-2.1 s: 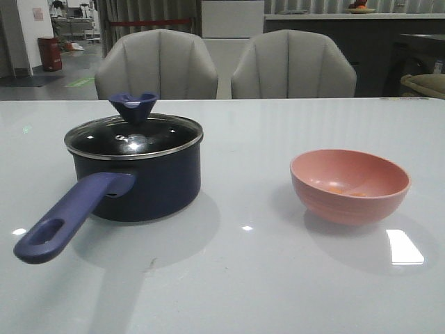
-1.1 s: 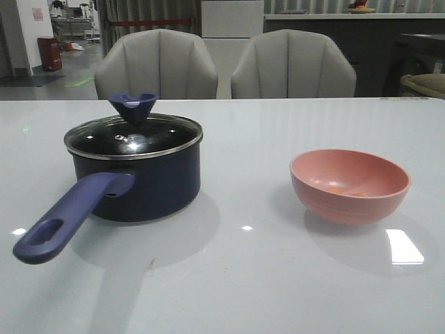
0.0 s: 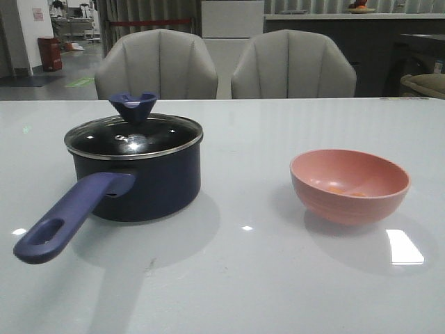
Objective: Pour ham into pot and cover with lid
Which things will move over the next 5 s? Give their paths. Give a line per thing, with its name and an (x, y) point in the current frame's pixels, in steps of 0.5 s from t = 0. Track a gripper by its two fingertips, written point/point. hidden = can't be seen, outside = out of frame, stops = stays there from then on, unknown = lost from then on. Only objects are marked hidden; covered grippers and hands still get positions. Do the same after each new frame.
glass lid with blue knob: (133, 131) (133, 131) (133, 131) (133, 131) (133, 131) (133, 131) (133, 131) (114, 105) (58, 80) (5, 154) (9, 194)
left gripper: outside outside outside (38, 57)/(99, 56) (91, 81)/(153, 81) (106, 102)/(166, 101) (108, 119)/(165, 117) (89, 91)/(146, 90) (49, 46)/(106, 47) outside outside

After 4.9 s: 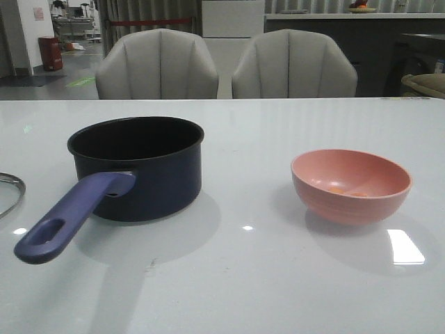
pink bowl: (350, 186) (350, 186) (350, 186) (350, 186) (350, 186) (350, 186) (350, 186) (350, 186) (350, 186) (342, 165) (318, 113)
orange ham slices: (346, 194) (346, 194) (346, 194) (346, 194) (346, 194) (346, 194) (346, 194) (346, 194) (346, 194) (337, 173) (314, 124)
right gripper: outside outside outside outside outside outside outside outside (393, 156)/(433, 160) (363, 164)/(394, 166) (348, 114)/(369, 115)

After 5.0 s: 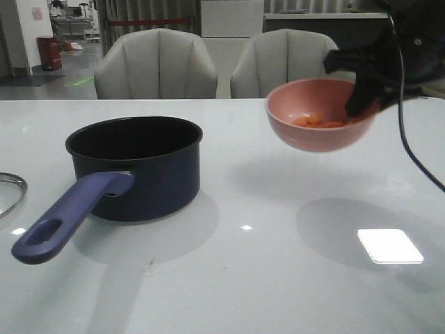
pink bowl: (322, 114) (162, 73) (139, 38) (117, 49) (115, 55) (136, 65) (174, 44) (314, 91) (345, 167) (346, 185) (346, 188)
orange ham slices: (317, 125) (159, 82) (140, 55) (127, 90) (118, 91) hidden hidden hidden hidden hidden hidden
right gripper: (351, 115)/(372, 115) (197, 71)/(214, 72) (173, 37)/(189, 42) (127, 56)/(139, 61) (123, 85)/(136, 87) (150, 89)/(165, 89) (205, 41)/(222, 44) (342, 89)/(361, 92) (371, 163)/(394, 165) outside outside

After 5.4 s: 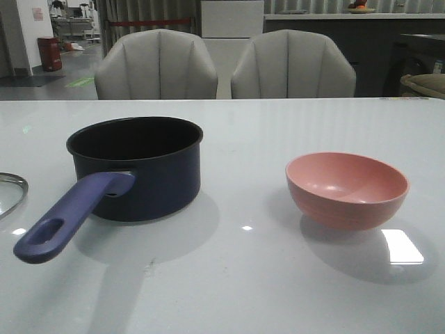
glass lid with blue knob: (10, 194) (10, 194) (10, 194) (10, 194) (10, 194) (10, 194) (10, 194) (11, 194) (12, 186) (22, 140) (71, 103)

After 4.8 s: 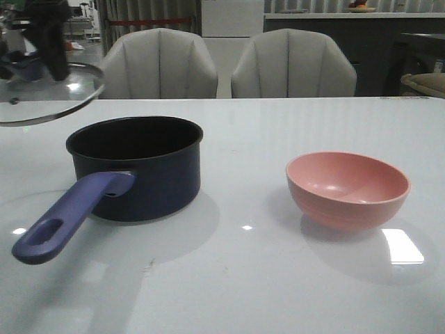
glass lid with blue knob: (38, 90) (120, 121) (126, 120) (131, 119) (132, 124) (132, 129) stops
left gripper: (8, 77)/(62, 79) (95, 106)/(146, 110) (100, 105)/(152, 108) (104, 105)/(157, 108) (105, 107)/(158, 111) (106, 110)/(160, 114) (93, 53)/(149, 55) outside outside outside outside

